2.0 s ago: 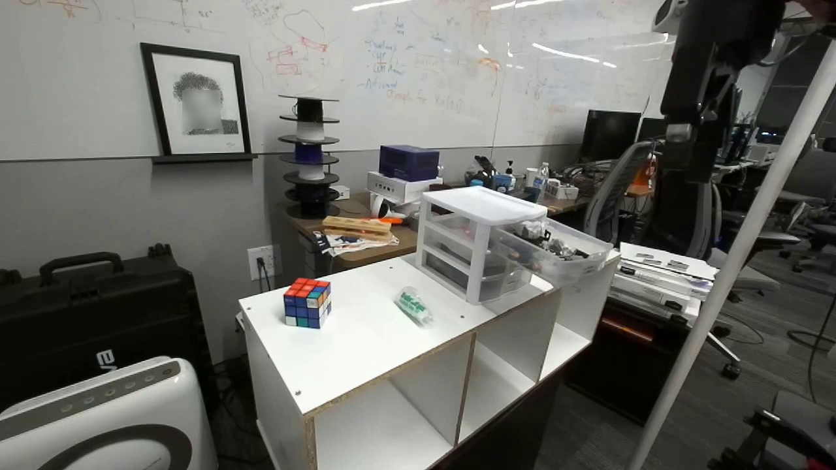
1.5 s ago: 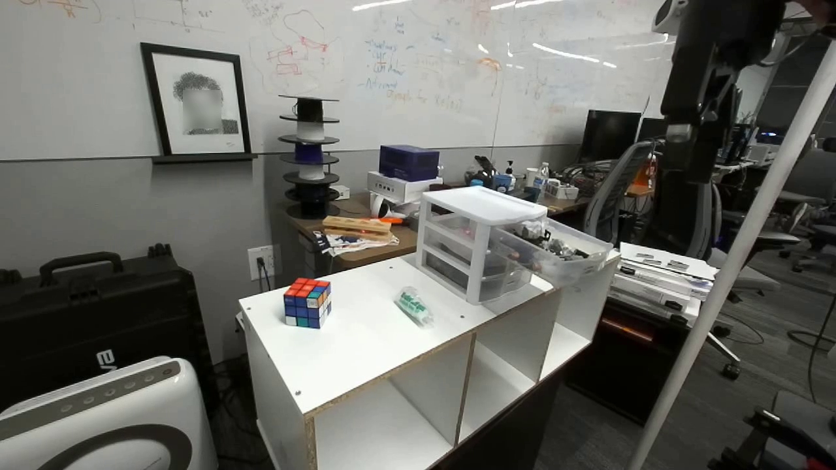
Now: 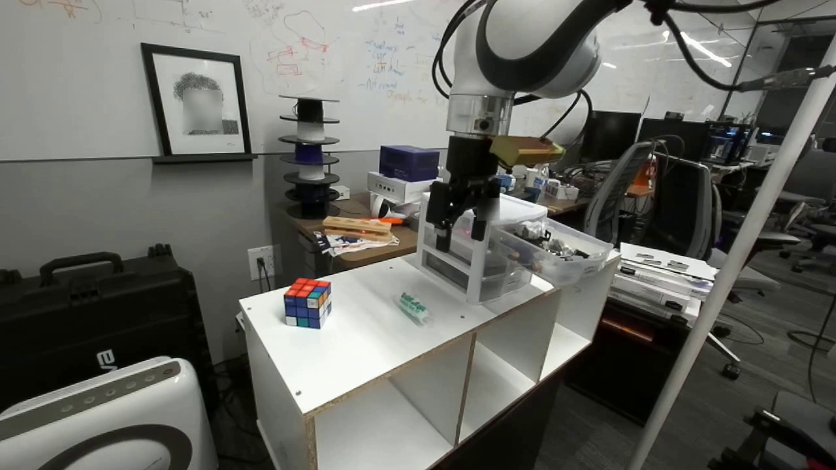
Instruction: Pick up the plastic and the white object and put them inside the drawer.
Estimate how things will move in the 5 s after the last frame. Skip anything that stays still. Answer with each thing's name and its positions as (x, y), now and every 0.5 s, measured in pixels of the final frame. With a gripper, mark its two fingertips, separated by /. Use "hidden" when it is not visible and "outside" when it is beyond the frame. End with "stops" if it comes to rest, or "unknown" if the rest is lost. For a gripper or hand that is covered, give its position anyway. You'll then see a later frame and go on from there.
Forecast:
clear plastic bag with green pieces: (413, 307) (413, 307) (413, 307) (413, 307) (413, 307) (413, 307) (413, 308) (411, 307) (419, 249) (479, 175) (564, 148)
gripper: (476, 240)/(445, 251) (458, 277)/(423, 290) (448, 297)/(414, 312) (429, 300)/(391, 325) (436, 291)/(399, 319) (442, 295)/(411, 320) (426, 312)/(415, 321) (419, 314)/(417, 315) (411, 262)/(409, 263) (476, 178)/(473, 178) (580, 156)/(578, 155)

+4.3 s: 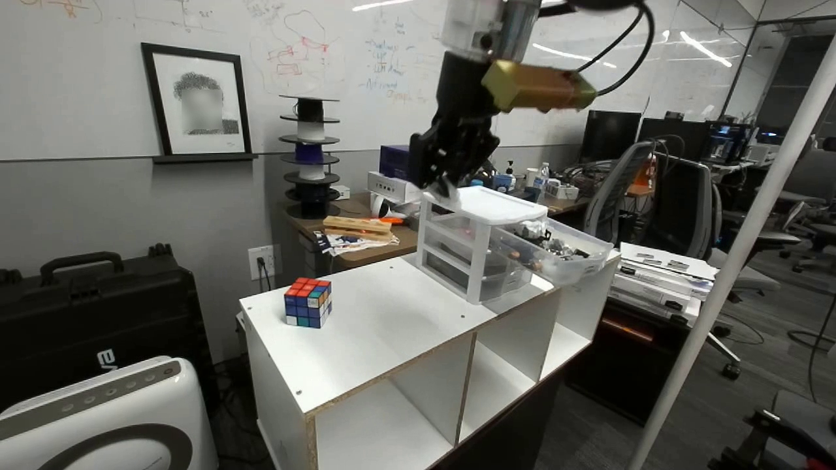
clear plastic bag with green pieces: (441, 191) (555, 143) (568, 170) (575, 218) (564, 237) (559, 244) stops
gripper: (443, 202)/(441, 203) (560, 155)/(558, 155) (574, 183)/(572, 183) (582, 230)/(580, 230) (584, 230)/(577, 230) (547, 197)/(519, 195) (576, 154)/(542, 147) (579, 158)/(547, 140) (566, 185)/(535, 167) (563, 201)/(534, 184) (577, 217)/(548, 202)

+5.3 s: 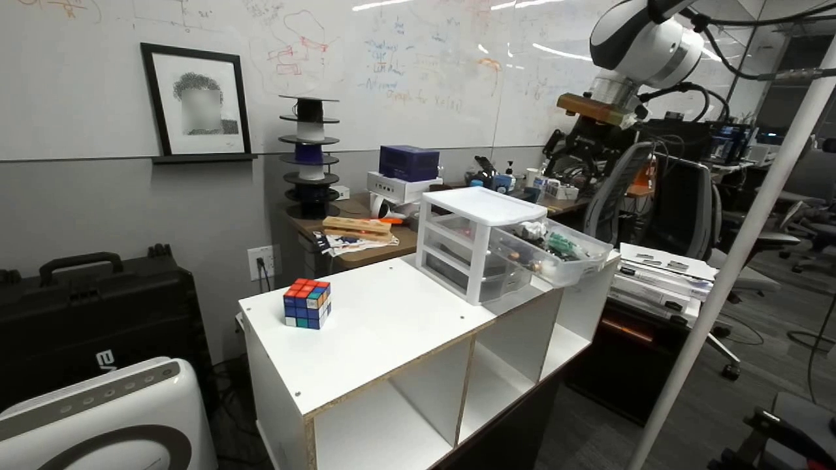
gripper: (583, 193)/(548, 178) (566, 125)/(525, 107) (575, 96)/(537, 74) (600, 136)/(565, 116) (598, 136)/(564, 116) (587, 158)/(561, 138) (599, 199)/(574, 188) (598, 210)/(580, 200) (559, 226)/(544, 215) (554, 237)/(542, 227) (562, 247)/(549, 239)

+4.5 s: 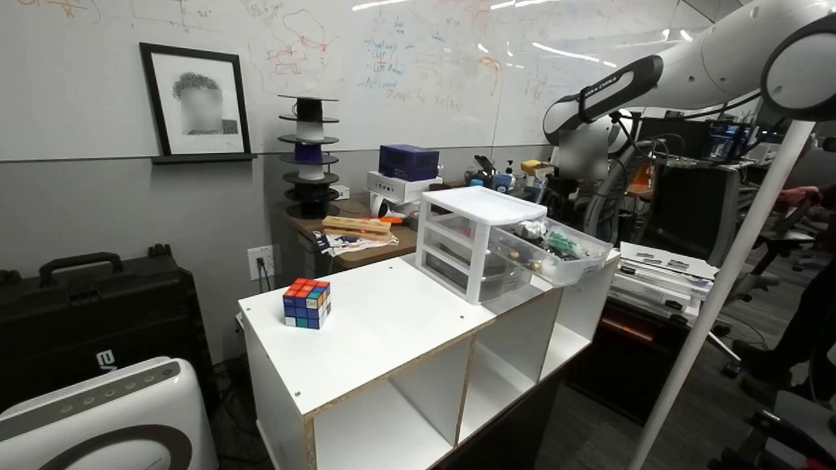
small white object: hidden hidden hidden hidden hidden (562, 190) (569, 183) (573, 194) (564, 223) (541, 235) (538, 238)
gripper: (555, 238)/(543, 227) (561, 248)/(548, 240) (554, 255)/(544, 249) (549, 251)/(546, 249) (555, 236)/(552, 234) (564, 188)/(561, 186) (575, 180)/(568, 179) (582, 196)/(572, 195) (571, 225)/(560, 223) (546, 237)/(535, 234) (553, 236)/(520, 225)

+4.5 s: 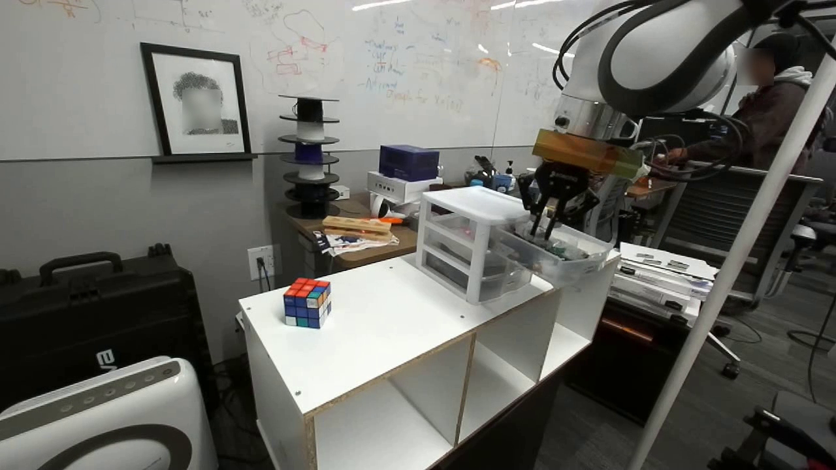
clear plastic bag with green pieces: (556, 247) (556, 247) (556, 247) (556, 247) (556, 247) (556, 247) (556, 247) (556, 247) (548, 244) (519, 233) (494, 225)
small white object: (539, 236) (538, 239) (537, 241) (536, 243) (536, 243) (536, 243) (536, 243) (535, 243) (528, 240) (520, 236) hidden
clear plastic drawer: (550, 251) (550, 251) (550, 251) (550, 251) (550, 251) (550, 251) (550, 251) (548, 251) (540, 247) (511, 233) (486, 222)
gripper: (545, 237)/(534, 234) (554, 235)/(519, 223) (602, 192)/(549, 179) (682, 177)/(627, 180) (676, 212)/(641, 228) (642, 247)/(616, 268) (644, 261)/(621, 282) (632, 281)/(620, 288) (596, 282)/(593, 282) (559, 256)/(555, 256) (516, 241)/(513, 241)

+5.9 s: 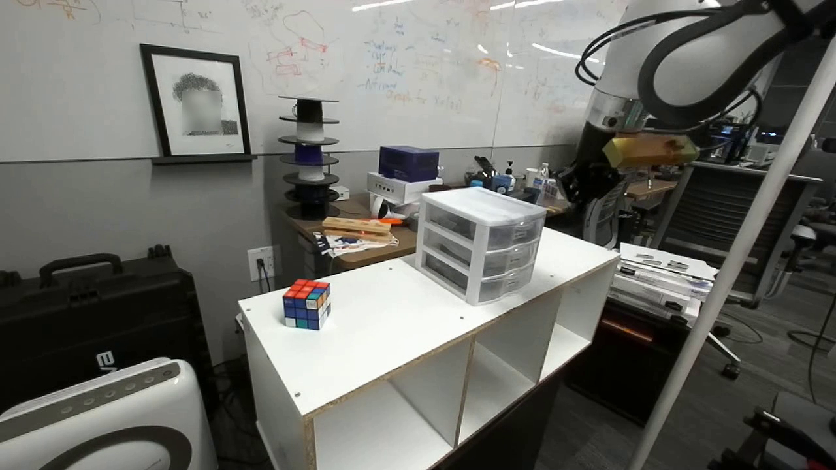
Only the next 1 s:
gripper: (573, 217)/(568, 217) (651, 174)/(646, 175) (712, 114)/(705, 113)

